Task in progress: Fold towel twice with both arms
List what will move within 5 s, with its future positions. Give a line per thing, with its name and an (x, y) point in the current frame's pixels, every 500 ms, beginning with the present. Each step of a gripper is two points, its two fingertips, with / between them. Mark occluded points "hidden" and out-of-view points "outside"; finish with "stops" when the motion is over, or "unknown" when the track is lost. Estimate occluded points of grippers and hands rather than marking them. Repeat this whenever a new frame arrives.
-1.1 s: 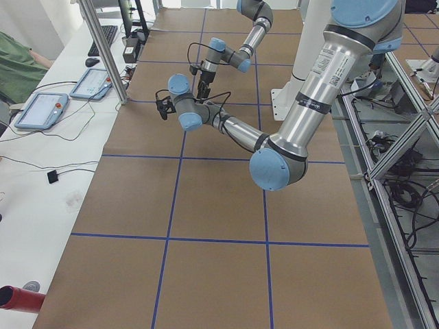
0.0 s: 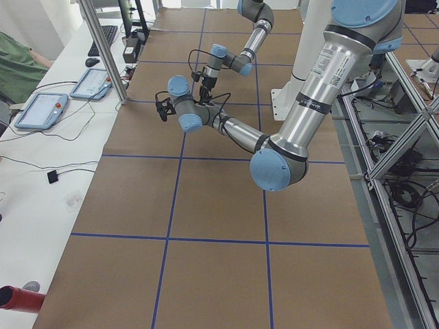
robot's left gripper: (186, 126)/(179, 110) (185, 126)/(179, 111) (186, 126)/(179, 110) (186, 126)/(179, 110) (186, 125)/(179, 110) (186, 125)/(179, 109) (182, 123)/(176, 107) (163, 136)/(161, 118) (158, 186)/(164, 166) (172, 212)/(181, 191) (185, 237)/(196, 215)
robot's right gripper: (202, 108)/(200, 104) (201, 106)/(201, 105) (199, 104)/(199, 104) (200, 100)/(200, 100) (204, 99)/(204, 99) (205, 100)/(204, 98) (197, 84)/(195, 80) (189, 52)/(187, 46) (194, 26)/(191, 19) (203, 11)/(201, 5) (209, 11)/(207, 5)

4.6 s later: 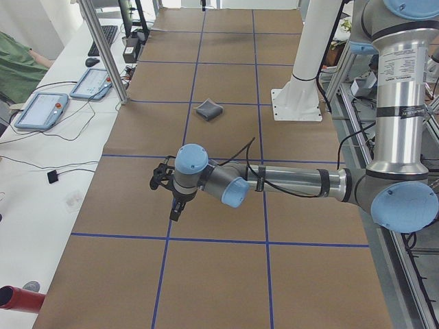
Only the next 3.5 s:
robot's left gripper: (176, 217)/(186, 196) (185, 244)/(195, 222) (189, 235)/(198, 213) (203, 227)/(210, 204) (207, 226)/(214, 203) (205, 229)/(212, 206) stops
robot's right gripper: (205, 11)/(204, 5) (210, 10)/(208, 4) (210, 3)/outside (213, 2)/outside stops

